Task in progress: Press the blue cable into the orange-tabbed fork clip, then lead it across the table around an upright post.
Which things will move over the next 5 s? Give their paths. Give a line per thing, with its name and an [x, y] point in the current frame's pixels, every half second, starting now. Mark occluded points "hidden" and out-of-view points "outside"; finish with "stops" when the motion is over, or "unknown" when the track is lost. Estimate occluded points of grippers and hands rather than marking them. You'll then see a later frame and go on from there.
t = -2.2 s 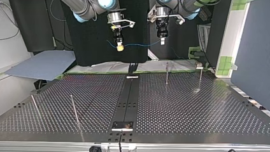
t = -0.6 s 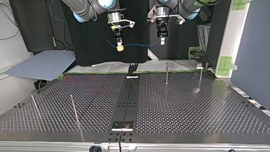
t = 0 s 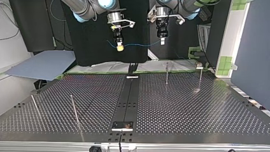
blue cable: [147, 46] [147, 46] [147, 46] [147, 46] [147, 46] [147, 46] [147, 46] [148, 46] [148, 44] [150, 49] [152, 55]
robot's left gripper: [163, 44] [163, 44] [163, 44] [163, 44] [163, 44] [162, 44] [162, 44] [164, 44] [165, 41] [166, 44] [170, 49]
robot's right gripper: [121, 48] [121, 48] [121, 48] [121, 48] [121, 48] [121, 48] [121, 48] [122, 48] [121, 46] [122, 49] [129, 58]

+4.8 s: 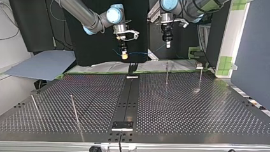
blue cable: [150, 53] [153, 56] [155, 59] [154, 63] [154, 66] [154, 66] [153, 65] [152, 65] [151, 64] [151, 65] [150, 67]
robot's left gripper: [169, 47] [172, 51] [175, 58] [172, 64] [177, 66] [175, 66] [174, 64] [174, 61] [173, 68] [175, 68] [176, 73]
robot's right gripper: [125, 56] [131, 60] [133, 60] [130, 66] [130, 66] [130, 66] [130, 65] [128, 65] [125, 66] [125, 68] [120, 72]

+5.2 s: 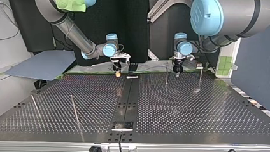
robot's left gripper: [178, 76] [179, 76] [178, 72] [176, 66] [175, 63] [171, 61] [170, 62] [167, 60] [161, 61] [156, 59] [159, 66]

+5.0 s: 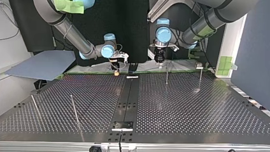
blue cable: [148, 69] [148, 69] [148, 71] [148, 72] [148, 72] [147, 73] [145, 76] [143, 84] [141, 91] [139, 96] [137, 102]
robot's left gripper: [159, 66] [160, 66] [160, 72] [161, 73] [161, 73] [158, 73] [155, 76] [151, 84] [146, 92] [146, 98] [142, 102]
robot's right gripper: [117, 72] [117, 72] [117, 72] [117, 72] [117, 72] [116, 73] [113, 79] [111, 84] [107, 92] [103, 98] [99, 104]

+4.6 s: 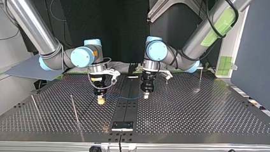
blue cable: [139, 97] [136, 103] [132, 112] [128, 116] [126, 117] [123, 118] [121, 116] [118, 117] [115, 118] [114, 115] [114, 112]
robot's left gripper: [146, 98] [141, 105] [137, 116] [133, 120] [130, 121] [130, 121] [127, 120] [123, 122] [121, 122] [120, 122] [121, 117]
robot's right gripper: [102, 99] [97, 105] [94, 110] [84, 116] [74, 118] [68, 118] [61, 118] [56, 118] [50, 117] [47, 112] [53, 107]

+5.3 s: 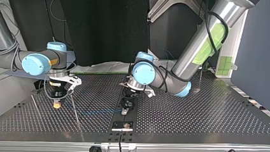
blue cable: [115, 110] [116, 105] [116, 102] [116, 98] [117, 97] [118, 98] [118, 98] [119, 98] [119, 98] [119, 100] [120, 90]
robot's left gripper: [124, 114] [129, 106] [131, 98] [133, 96] [137, 95] [144, 91] [151, 88] [159, 82] [159, 75] [158, 77] [165, 71]
robot's right gripper: [59, 103] [66, 98] [71, 94] [75, 90] [78, 86] [79, 83] [79, 83] [80, 81] [82, 76] [83, 70] [85, 64]

